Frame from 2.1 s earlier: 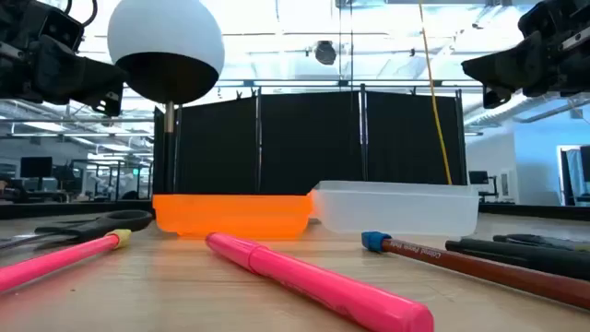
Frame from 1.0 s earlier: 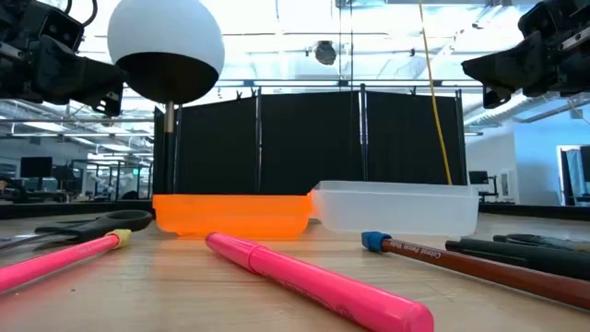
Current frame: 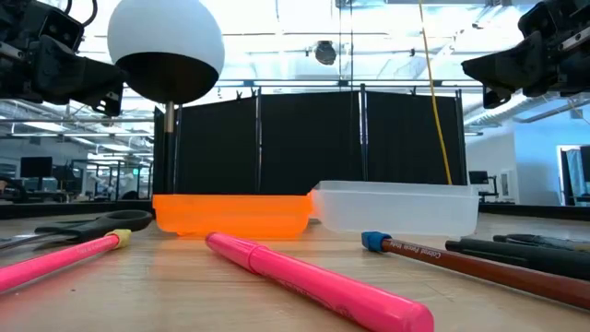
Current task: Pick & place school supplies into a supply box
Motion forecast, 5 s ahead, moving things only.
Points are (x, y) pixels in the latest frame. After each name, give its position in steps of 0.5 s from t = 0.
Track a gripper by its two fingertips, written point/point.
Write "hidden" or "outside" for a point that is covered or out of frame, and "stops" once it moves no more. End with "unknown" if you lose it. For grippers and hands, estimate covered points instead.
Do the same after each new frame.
left gripper: (128, 73)/(126, 77) (128, 73)/(126, 77) (128, 73)/(126, 77) (128, 73)/(126, 77) (128, 72)/(126, 76) (128, 69)/(126, 73) (131, 45)/(133, 54) (131, 30)/(136, 43) (112, 75)/(123, 81) (92, 119)/(110, 118) (93, 148)/(122, 144)
right gripper: (462, 64)/(464, 71) (462, 64)/(464, 71) (462, 64)/(464, 71) (462, 64)/(464, 71) (462, 64)/(464, 71) (462, 64)/(464, 71) (462, 62)/(464, 69) (462, 59)/(464, 67) (462, 56)/(464, 64) stops

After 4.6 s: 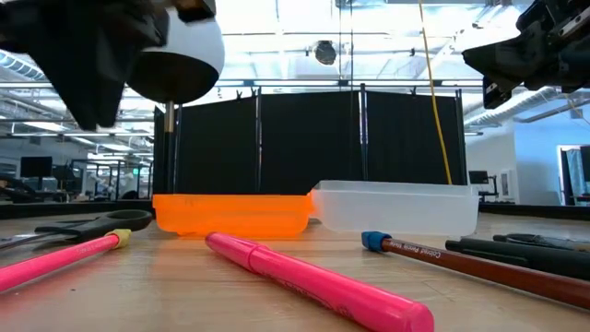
black-handled scissors: (77, 230) (77, 230) (77, 230) (77, 230) (76, 229) (74, 229) (95, 172) (174, 84) (307, 55) (377, 110) (375, 159)
left gripper: (88, 128)/(107, 125) (94, 153)/(125, 149) (99, 178)/(144, 172) (90, 200)/(133, 197) (88, 214)/(122, 212) (94, 224)/(116, 222) (112, 181)/(127, 178) (180, 94)/(194, 89) (299, 63)/(315, 55) (360, 127)/(375, 118) (360, 167)/(371, 163)

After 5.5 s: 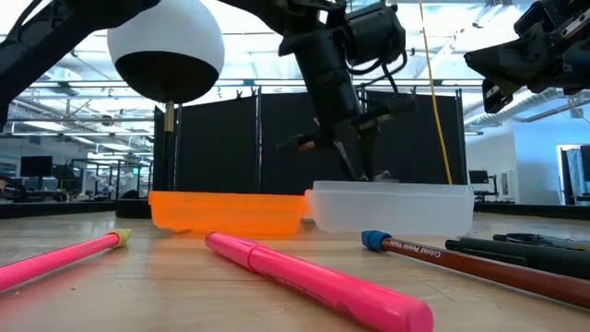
clear supply box with orange lid: (312, 210) (312, 208) (310, 208) (298, 208) (275, 209) (272, 209) (272, 209) (281, 210) (314, 210) stops
left gripper: (360, 193)/(372, 190) (357, 203)/(368, 200) (344, 210)/(358, 206) (333, 221)/(360, 216) (334, 195)/(375, 185) (311, 158)/(333, 150) (262, 165)/(269, 162) (265, 191)/(272, 186) (301, 196)/(308, 190) outside outside
right gripper: (465, 54)/(466, 63) (465, 54)/(466, 63) (465, 54)/(466, 63) (465, 54)/(466, 63) (465, 55)/(466, 63) (464, 57)/(466, 65) (464, 60)/(466, 68) (464, 60)/(466, 68) (464, 61)/(467, 69) (465, 64)/(467, 72) (466, 67)/(468, 75)

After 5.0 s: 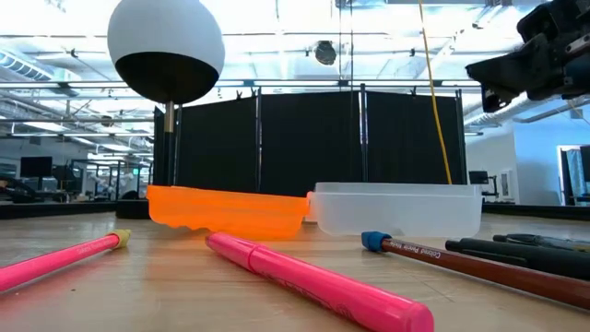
left gripper: outside (168, 10)/(172, 10) (172, 26)/(170, 30) (136, 28)/(132, 32) (123, 46)/(131, 58) (130, 53)/(143, 68) (141, 45)/(148, 56) (153, 38)/(153, 44) (155, 39)/(154, 45) stops
right gripper: (466, 67)/(468, 75) (468, 56)/(470, 64) (469, 36)/(471, 43) (467, 18)/(468, 27) (460, 33)/(461, 42) outside outside outside outside outside outside

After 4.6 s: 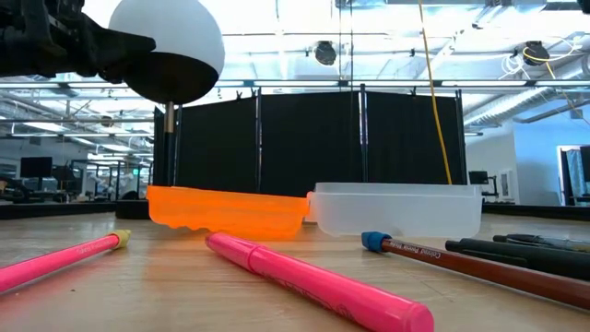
yellow highlighter: hidden hidden hidden hidden hidden (553, 160) (468, 111) (379, 136) (387, 169) hidden hidden
left gripper: (155, 41)/(154, 46) (155, 45)/(154, 50) (156, 48)/(155, 53) (156, 48)/(155, 53) (156, 48)/(155, 53) (156, 48)/(155, 54) (156, 51)/(155, 57) (156, 55)/(155, 61) stops
right gripper: outside outside outside outside outside outside (496, 112)/(505, 115) (378, 135)/(388, 138) (381, 175)/(393, 178) (372, 195)/(391, 199) (364, 191)/(386, 198)

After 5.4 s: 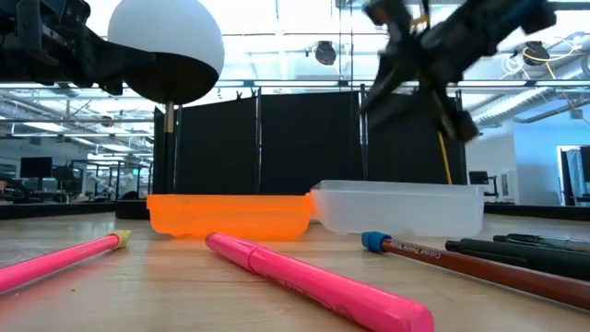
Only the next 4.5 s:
left gripper: (156, 56)/(155, 62) (156, 57)/(155, 63) (157, 58)/(156, 63) (156, 55)/(154, 60) (154, 50)/(151, 55) (152, 45)/(147, 50) outside outside outside outside
right gripper: (360, 112)/(372, 127) (390, 100)/(402, 110) (420, 88)/(431, 92) (445, 70)/(454, 74) (469, 47)/(474, 55) (492, 25)/(493, 37) (501, 16)/(502, 31) (509, 8)/(512, 25) (513, 4)/(517, 18) (513, 3)/(520, 11)

